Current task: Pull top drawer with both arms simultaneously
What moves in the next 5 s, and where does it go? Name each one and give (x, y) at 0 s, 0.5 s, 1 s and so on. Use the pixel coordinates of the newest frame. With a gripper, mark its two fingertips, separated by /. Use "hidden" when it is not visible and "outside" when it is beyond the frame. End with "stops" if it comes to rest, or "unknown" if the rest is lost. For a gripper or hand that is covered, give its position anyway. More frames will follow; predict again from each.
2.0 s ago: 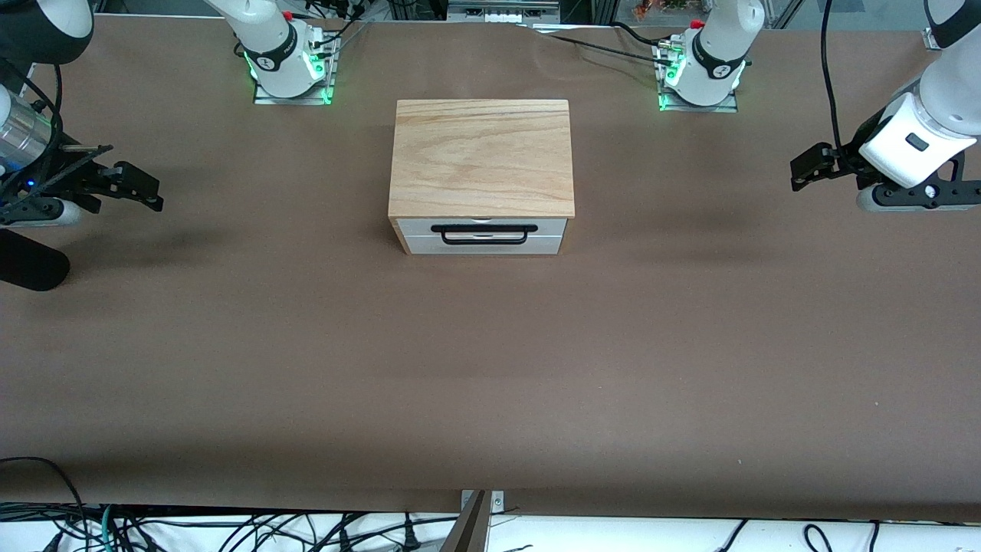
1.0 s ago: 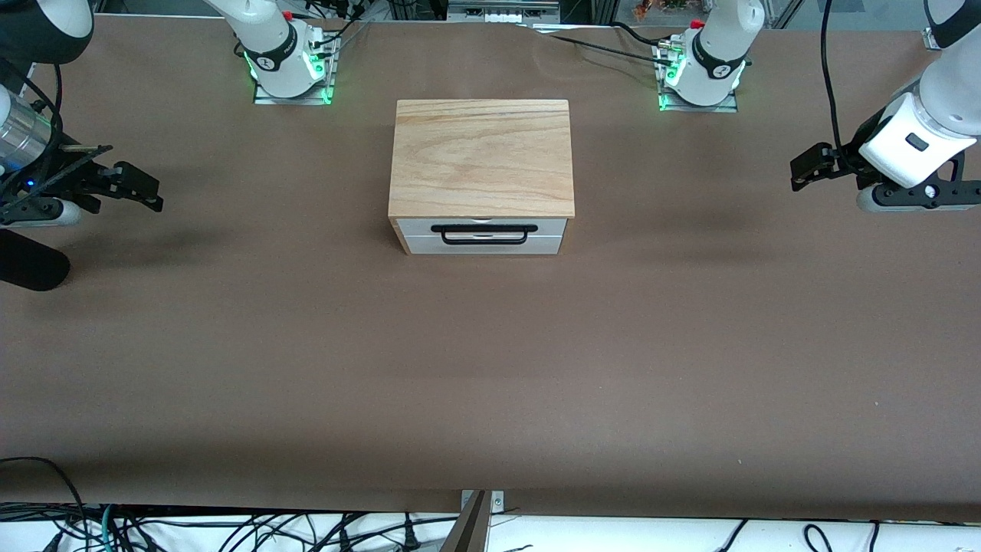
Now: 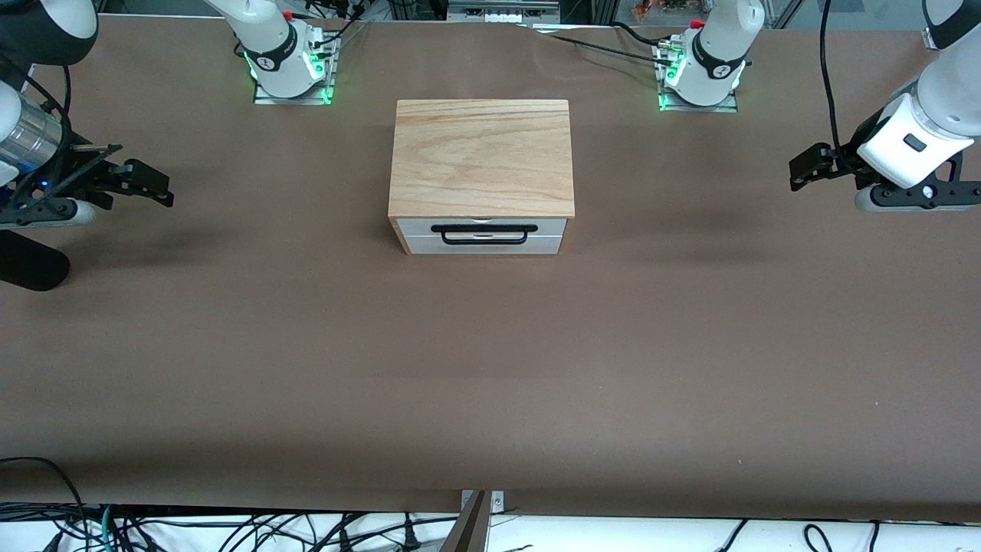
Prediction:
robot's left gripper: (794, 184)/(854, 183) (777, 202)/(833, 202) (738, 242)/(787, 242) (667, 265)/(706, 264) (608, 266)/(628, 271) (548, 262)/(556, 273) (537, 234)/(536, 249) (538, 232)/(535, 248) (532, 227)/(529, 244) (522, 235)/(521, 243) (514, 233)/(513, 239)
robot's right gripper: (113, 205)/(168, 202) (121, 207)/(175, 205) (198, 218)/(239, 213) (336, 235)/(356, 222) (403, 253)/(408, 233) (448, 253)/(447, 236) (454, 239)/(453, 231) stops

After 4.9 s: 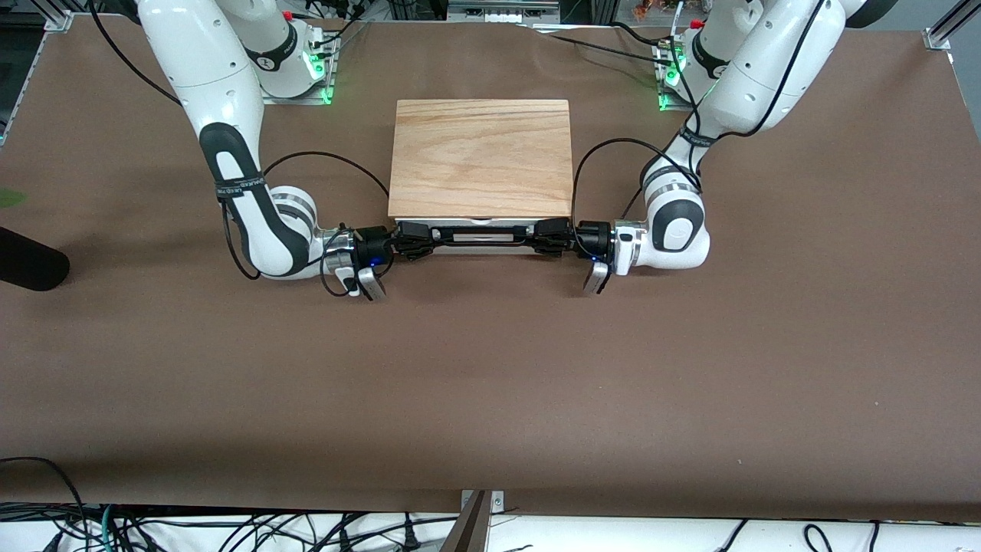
white-fronted wooden drawer with black handle: (483, 178) (483, 179) (483, 179) (483, 183) (483, 191) (483, 203) (483, 213) (482, 224) (481, 234) (480, 239) (479, 242)
robot's left gripper: (514, 231)/(513, 239) (514, 234)/(513, 238) (514, 234)/(514, 238) (515, 239)/(515, 242) (516, 249)/(516, 253) (517, 262)/(516, 265) (517, 274)/(516, 277) (515, 287)/(515, 290) (514, 298)/(514, 301) (514, 308)/(514, 310) (517, 314)/(516, 316)
robot's right gripper: (454, 237)/(454, 233) (455, 236)/(454, 233) (455, 237)/(454, 233) (456, 242)/(456, 239) (456, 252)/(456, 249) (456, 264)/(456, 261) (455, 276)/(455, 273) (453, 288)/(453, 285) (452, 298)/(452, 296) (451, 308)/(451, 305) (449, 310)/(449, 308)

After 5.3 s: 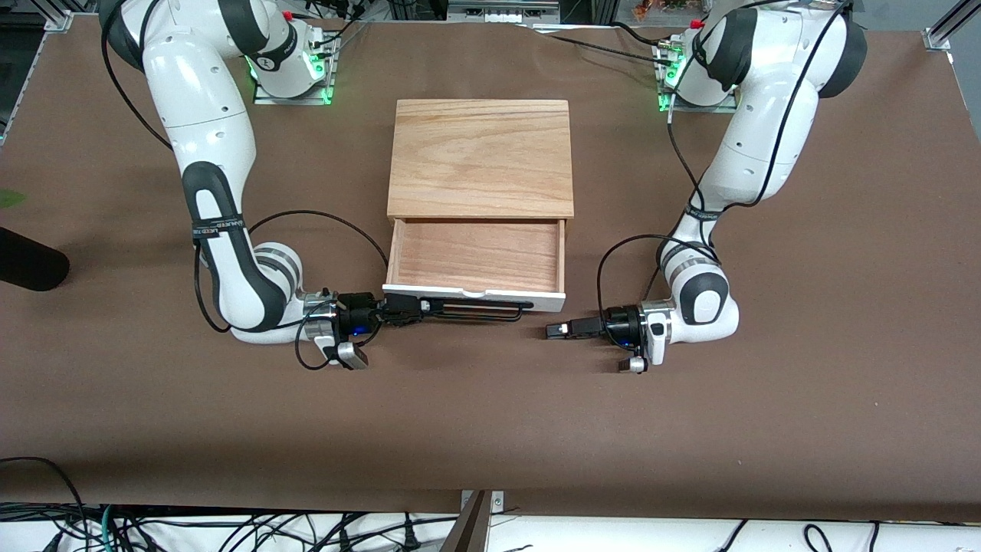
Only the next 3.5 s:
robot's left gripper: (545, 330)/(544, 333) (553, 333)/(550, 334) (565, 314)/(566, 316) (617, 272)/(635, 278) (687, 215)/(725, 226) (770, 183)/(825, 193) (792, 174)/(850, 181) (797, 161)/(855, 162)
robot's right gripper: (445, 308)/(444, 305) (410, 325)/(403, 313) (391, 317)/(389, 304) (323, 298)/(343, 280) (206, 271)/(252, 251) (150, 204)/(208, 196) (98, 200)/(158, 197) (91, 199)/(149, 198)

